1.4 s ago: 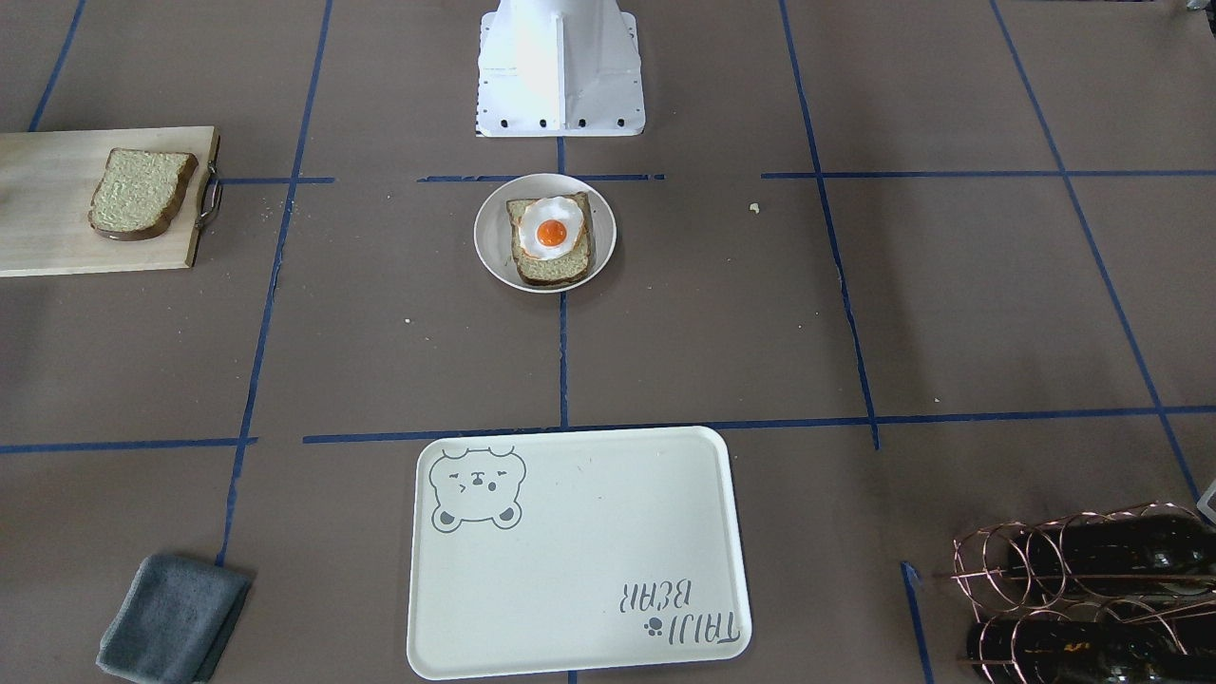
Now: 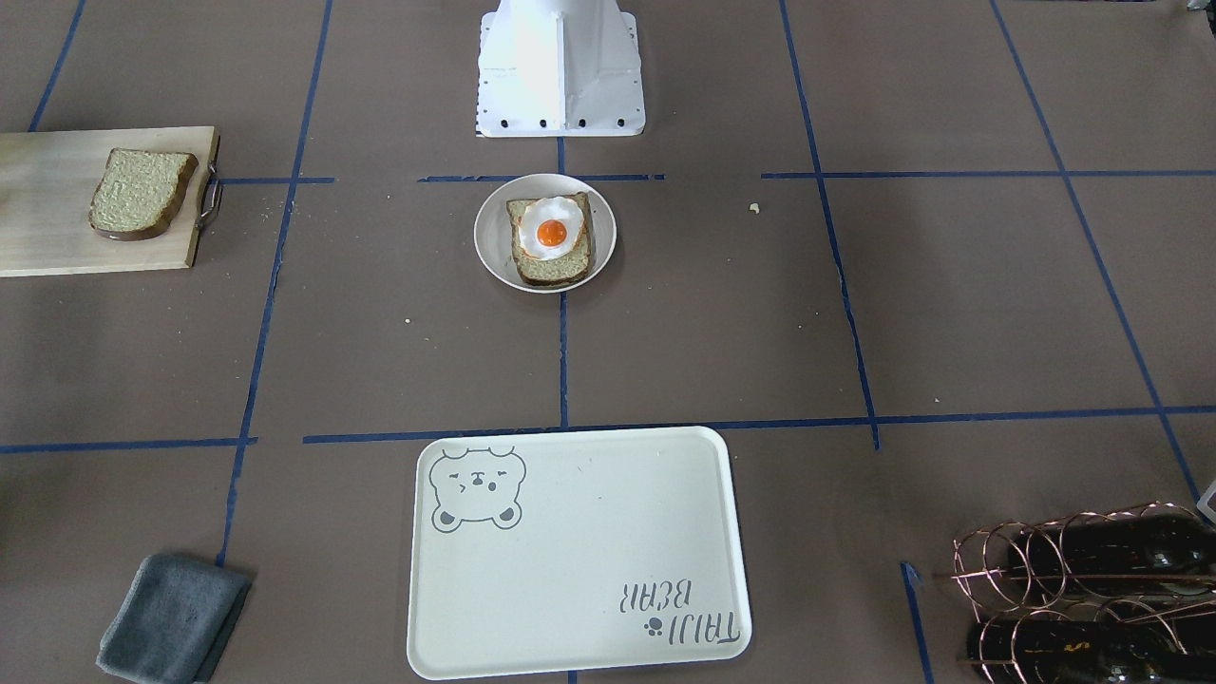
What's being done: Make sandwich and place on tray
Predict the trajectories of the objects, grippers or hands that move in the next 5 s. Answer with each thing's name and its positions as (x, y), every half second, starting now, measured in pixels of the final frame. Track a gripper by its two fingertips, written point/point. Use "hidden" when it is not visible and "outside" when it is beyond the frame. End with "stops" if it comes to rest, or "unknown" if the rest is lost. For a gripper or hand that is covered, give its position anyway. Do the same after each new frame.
plain bread slice: (143, 194) (143, 194) (143, 194) (143, 194) (143, 194) (143, 194) (143, 194) (140, 193) (133, 192) (173, 185) (213, 179)
robot's left gripper: outside outside/(1189, 286) (1211, 323)/(1128, 295) (1200, 322)/(1117, 293) stops
robot's right gripper: outside outside (53, 190)/outside (100, 200)/(41, 207) (116, 197)/(59, 204) (121, 185)/(65, 193) (123, 181)/(78, 189) (117, 184)/(89, 189) (108, 187)/(103, 188) (129, 177)/(124, 178) (168, 166)/(165, 168)

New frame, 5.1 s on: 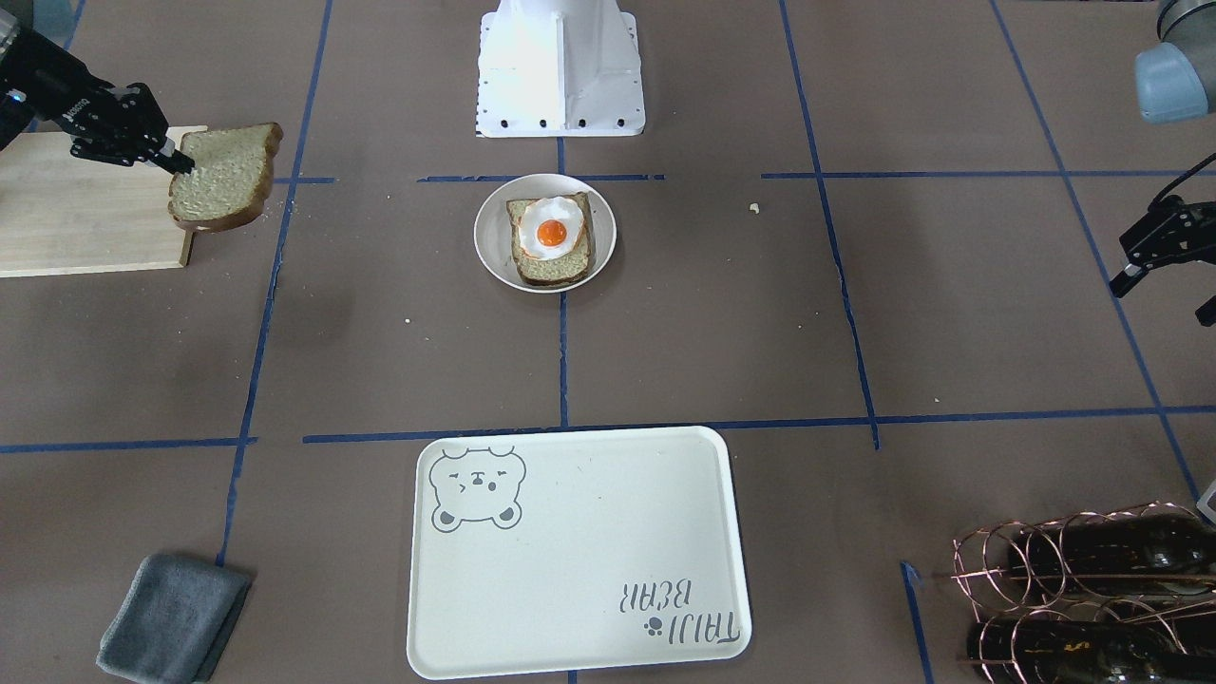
plain bread slice: (224, 177) (368, 201) (486, 220) (537, 224) (557, 227) stops
robot's left gripper: (1200, 320)/(1119, 293) (1200, 321)/(1119, 294) (1201, 322)/(1120, 296) (1201, 322)/(1120, 296) (1201, 323)/(1121, 297) (1184, 326)/(1105, 301) (1049, 320)/(979, 296) (876, 275)/(812, 258) (748, 248)/(687, 239) (677, 233)/(625, 231) (644, 228)/(605, 226)
robot's right gripper: (192, 173)/(190, 175) (324, 212)/(321, 213) (477, 208)/(474, 209) (529, 216)/(526, 218) (523, 221)/(519, 222) (528, 216)/(507, 222) (495, 212)/(433, 220) (389, 256)/(312, 263) (275, 276)/(191, 290) (214, 278)/(127, 295) (185, 279)/(97, 294)

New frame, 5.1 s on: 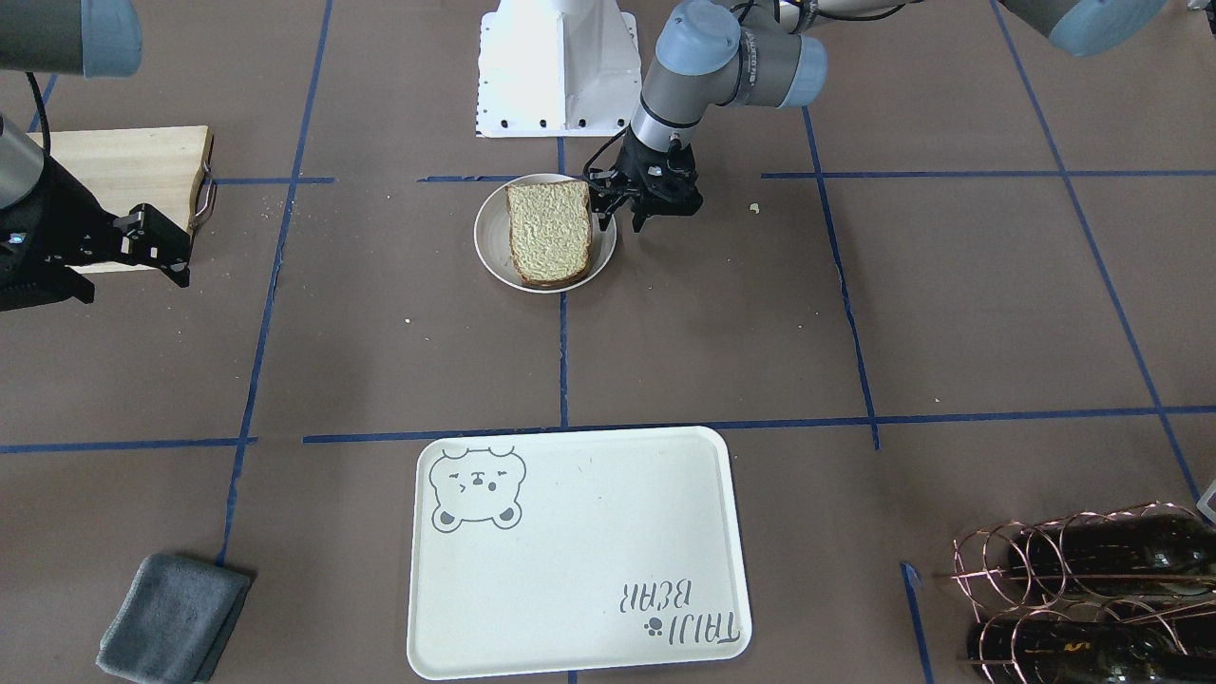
plain bread slice: (549, 232) (542, 228) (536, 224) (536, 260) (545, 349) (557, 437) (589, 514) (600, 546) (600, 554) stops
white round plate: (545, 234) (539, 231) (533, 228) (533, 263) (538, 348) (547, 433) (575, 514) (583, 548) stops
bread slice with fried egg: (551, 239) (544, 236) (538, 233) (536, 268) (541, 352) (549, 434) (573, 509) (580, 542) stops
robot's left gripper: (635, 230)/(604, 229) (617, 232)/(608, 232) (605, 232)/(603, 232) (600, 225)/(598, 225) (617, 275)/(614, 276) (614, 383)/(612, 384) (631, 459)/(629, 461) (632, 479)/(631, 481) (673, 437)/(647, 462) (744, 368)/(691, 383) (877, 340)/(806, 333)
robot's right gripper: (184, 280)/(96, 295) (182, 282)/(93, 296) (177, 283)/(87, 298) (168, 285)/(78, 298) (130, 286)/(38, 296) (118, 285)/(27, 292) (116, 285)/(25, 292) (115, 285)/(25, 291) (114, 286)/(23, 292) (111, 287)/(20, 293) (42, 286)/outside

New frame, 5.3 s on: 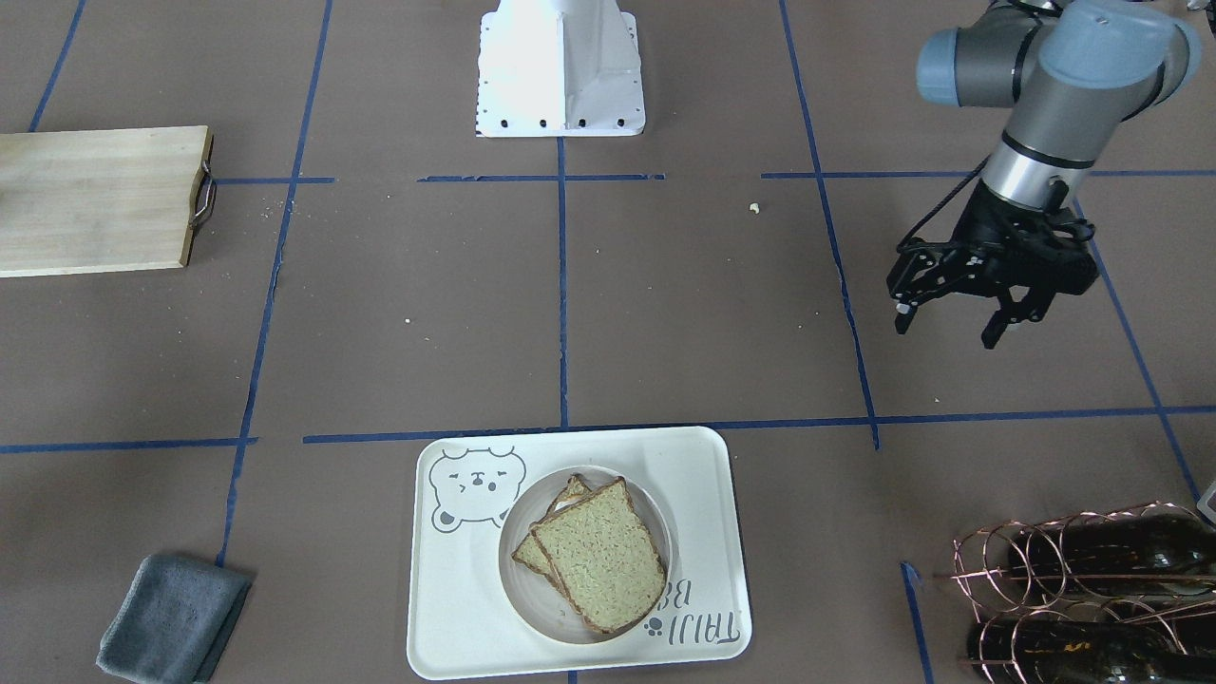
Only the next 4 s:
robot's left gripper: (984, 344)/(904, 330) (1214, 347)/(1116, 321) outside outside outside outside stops

